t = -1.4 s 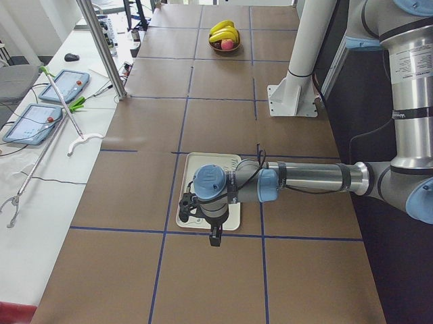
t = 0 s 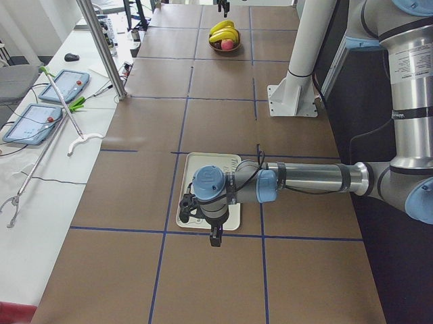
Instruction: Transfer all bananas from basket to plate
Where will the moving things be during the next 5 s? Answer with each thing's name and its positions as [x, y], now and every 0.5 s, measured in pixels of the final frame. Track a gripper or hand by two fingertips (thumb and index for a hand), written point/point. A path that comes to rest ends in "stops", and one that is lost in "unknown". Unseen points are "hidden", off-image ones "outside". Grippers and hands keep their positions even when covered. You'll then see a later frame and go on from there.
yellow banana: [221, 26] [221, 26] [220, 26] [220, 26] [219, 23] [218, 19] [215, 16] [209, 20] [206, 32] [209, 45] [215, 54]
human hand on the left: outside outside outside outside outside outside outside outside outside [39, 3]/[37, 5] [26, 13]/[25, 15]
robot's left gripper: [219, 241]/[222, 216] [219, 240]/[222, 216] [219, 240]/[222, 216] [219, 240]/[222, 216] [219, 240]/[222, 216] [218, 239]/[222, 214] [210, 224]/[216, 200] [189, 196]/[198, 175] [188, 169]/[193, 147] [197, 130]/[199, 110] [197, 102]/[196, 83]
robot's right gripper: [226, 16]/[220, 11] [227, 21]/[222, 16] [229, 24]/[223, 18] [227, 25]/[224, 21] [227, 25]/[224, 23] [225, 21]/[223, 18] [221, 16]/[220, 14] [215, 21]/[213, 20] [211, 35]/[210, 34] [214, 48]/[213, 48] [220, 57]/[220, 57]

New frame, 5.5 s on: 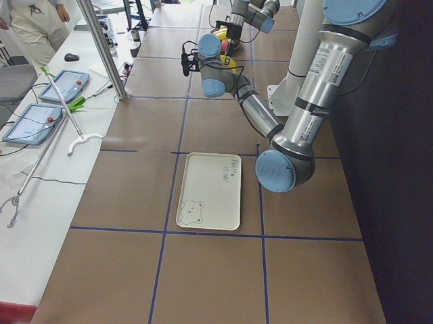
yellow banana: [221, 61] [221, 63] [221, 65] [219, 67] [216, 69] [214, 72] [212, 76] [210, 109] [209, 141] [207, 170] [204, 191]
human hand on the left: [8, 26]/[7, 30] [18, 37]/[17, 41] [27, 48]/[26, 53] [33, 56]/[32, 61] [35, 62]/[35, 66] [37, 67]/[38, 71] [39, 70]/[40, 73] [38, 66]/[42, 70] [38, 61]/[44, 66] [36, 58]/[45, 63] [34, 56]/[41, 62]
human hand on the right: [62, 18]/[66, 22] [49, 19]/[53, 24] [36, 20]/[40, 26] [30, 28]/[35, 33] [34, 43]/[38, 47] [38, 57]/[42, 61] [40, 66]/[44, 69] [38, 62]/[43, 66] [35, 58]/[42, 63] [33, 54]/[41, 59] [31, 53]/[39, 57]
robot's left gripper: [206, 85]/[204, 66] [213, 76]/[211, 58] [218, 74]/[215, 56] [217, 70]/[215, 61] [216, 69]/[215, 62] [215, 70]/[215, 63] [209, 86]/[208, 80] [205, 119]/[203, 113] [204, 153]/[202, 147] [199, 192]/[197, 186] [197, 210]/[195, 203]
robot's right gripper: [226, 63]/[225, 64] [227, 68]/[226, 68] [226, 70]/[226, 70] [227, 70]/[226, 71] [227, 70]/[226, 70] [229, 65]/[227, 66] [226, 55]/[225, 57] [220, 47]/[220, 47] [218, 37]/[217, 35] [218, 28]/[215, 24] [218, 22]/[214, 17]

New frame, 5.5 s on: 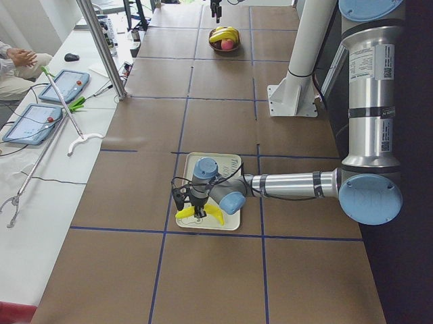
human hand on the left: [31, 54]/[37, 61] [35, 59]/[39, 65] [39, 64]/[41, 69] [39, 66]/[41, 70] [26, 53]/[29, 58] [12, 40]/[17, 45] [9, 37]/[14, 40] [8, 35]/[13, 37] [10, 36]/[15, 39] [16, 43]/[21, 45] [26, 52]/[30, 55]
human hand on the right: [30, 51]/[36, 55] [36, 42]/[42, 46] [42, 34]/[48, 36] [44, 27]/[50, 29] [27, 31]/[33, 33] [11, 35]/[15, 36] [9, 32]/[15, 34] [10, 31]/[15, 33] [10, 32]/[16, 34] [21, 31]/[27, 33] [40, 27]/[46, 29]
robot's left gripper: [196, 216]/[194, 210] [197, 215]/[192, 201] [191, 195]/[188, 175] [189, 176]/[185, 155] [191, 171]/[188, 151] stops
robot's right gripper: [218, 22]/[214, 17] [218, 22]/[213, 16] [219, 21]/[214, 15] [222, 20]/[217, 13] [223, 27]/[220, 21] [228, 35]/[224, 28] [230, 36]/[226, 31] [230, 36]/[227, 30] [230, 37]/[226, 31] stops

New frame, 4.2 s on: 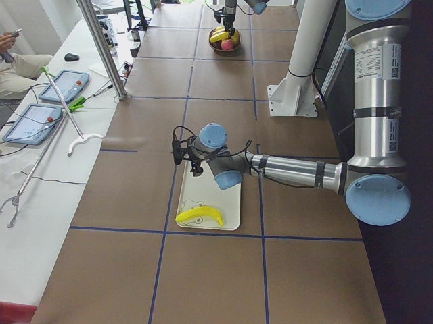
yellow banana: [223, 36] [224, 36] [225, 35] [225, 34] [222, 40] [219, 48] [217, 56] [217, 63] [218, 71] [219, 73] [220, 74]
human hand on the left: [10, 37]/[16, 39] [21, 47]/[25, 50] [31, 57]/[34, 60] [42, 67]/[44, 71] [42, 68]/[44, 72] [41, 69]/[43, 73] [35, 61]/[36, 65] [20, 39]/[21, 43] [5, 17]/[7, 22] [2, 13]/[4, 18] [2, 13]/[4, 17]
human hand on the right: [10, 33]/[16, 35] [30, 29]/[35, 31] [49, 25]/[54, 27] [68, 21]/[73, 23] [61, 35]/[65, 38] [51, 52]/[54, 55] [44, 62]/[47, 65] outside outside outside outside
robot's left gripper: [192, 171]/[189, 150] [193, 171]/[190, 151] [193, 171]/[190, 151] [193, 170]/[191, 150] [190, 148]/[186, 128] [195, 128]/[190, 109] [199, 110]/[195, 91] [204, 88]/[200, 70] [210, 82]/[206, 64] [214, 83]/[210, 67] [214, 81]/[211, 66]
robot's right gripper: [230, 38]/[226, 32] [230, 38]/[227, 34] [229, 37]/[227, 34] [230, 34]/[227, 31] [225, 35]/[223, 32] [222, 46]/[220, 44] [221, 58]/[220, 56] [219, 71]/[218, 70] [222, 76]/[221, 75] stops

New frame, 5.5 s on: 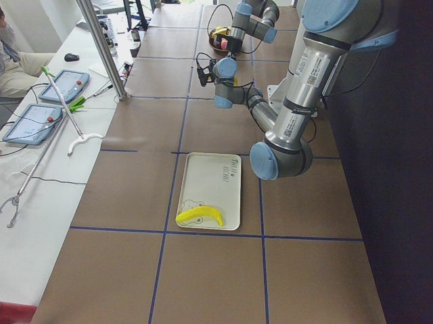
yellow banana: [222, 75] [221, 83] [219, 92] [217, 114] [214, 137] [212, 160] [210, 183] [206, 191] [202, 195] [200, 198] [200, 198]
human hand on the left: [1, 12]/[3, 17] outside outside outside [6, 24]/[9, 28] [7, 25]/[11, 29] [9, 26]/[13, 31] [7, 25]/[11, 30] [5, 24]/[9, 29] [4, 24]/[7, 28] outside
human hand on the right: outside outside outside outside outside outside outside outside outside [22, 41]/[19, 41] [39, 61]/[42, 64]
robot's left gripper: [213, 78]/[211, 71] [213, 79]/[211, 73] [209, 92]/[207, 86] [207, 121]/[204, 115] [208, 153]/[205, 147] [203, 186]/[199, 180] [195, 198]/[191, 192] [188, 202]/[184, 196] [193, 205]/[184, 189] [192, 188]/[184, 170] [191, 167]/[184, 148]
robot's right gripper: [225, 77]/[224, 77] [227, 73]/[224, 72] [224, 65]/[221, 64] [216, 56]/[215, 53] [221, 47]/[217, 40] [222, 41]/[217, 34] [222, 41]/[217, 34] [222, 41]/[217, 35] [222, 41]/[217, 35] [222, 37]/[217, 31] [228, 28]/[222, 20]

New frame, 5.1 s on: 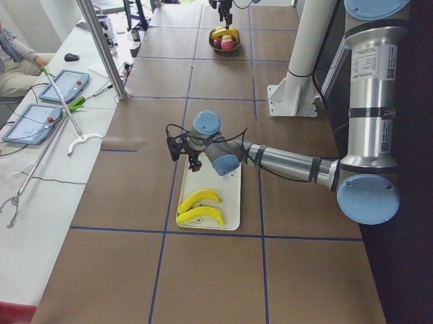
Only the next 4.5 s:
robot's right gripper: [229, 27]/[223, 19] [232, 25]/[226, 18] [232, 28]/[228, 22] [231, 30]/[229, 23] [232, 33]/[230, 26] [233, 34]/[231, 28] [233, 35]/[231, 31] [233, 35]/[231, 32] [233, 32]/[232, 29] [231, 28]/[229, 26]

